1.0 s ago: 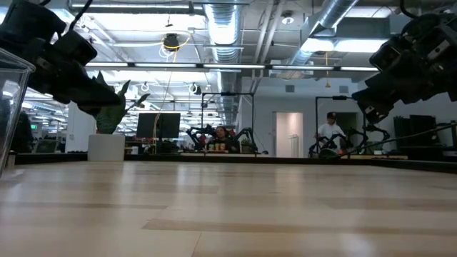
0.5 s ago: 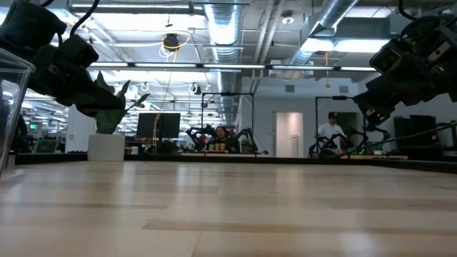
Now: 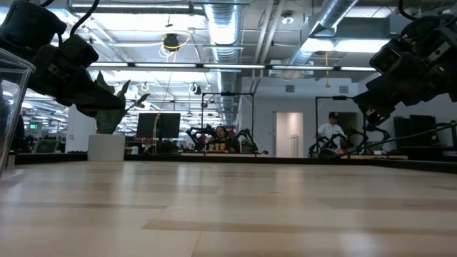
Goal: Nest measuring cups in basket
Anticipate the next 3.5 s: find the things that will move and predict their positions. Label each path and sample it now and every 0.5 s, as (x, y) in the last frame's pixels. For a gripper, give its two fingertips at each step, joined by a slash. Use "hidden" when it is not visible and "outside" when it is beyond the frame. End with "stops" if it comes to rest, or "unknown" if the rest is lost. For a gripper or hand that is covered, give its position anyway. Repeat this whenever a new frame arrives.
robot's left gripper: (123, 106)/(121, 104) (123, 106)/(121, 104) (123, 106)/(121, 104) (123, 106)/(121, 104) (123, 106)/(121, 104) (122, 63)/(119, 59) (123, 68)/(120, 64) (123, 68)/(120, 64)
robot's right gripper: (365, 87)/(352, 101) (364, 85)/(351, 99) (370, 50)/(355, 62) (393, 42)/(372, 55) (392, 46)/(372, 59) stops

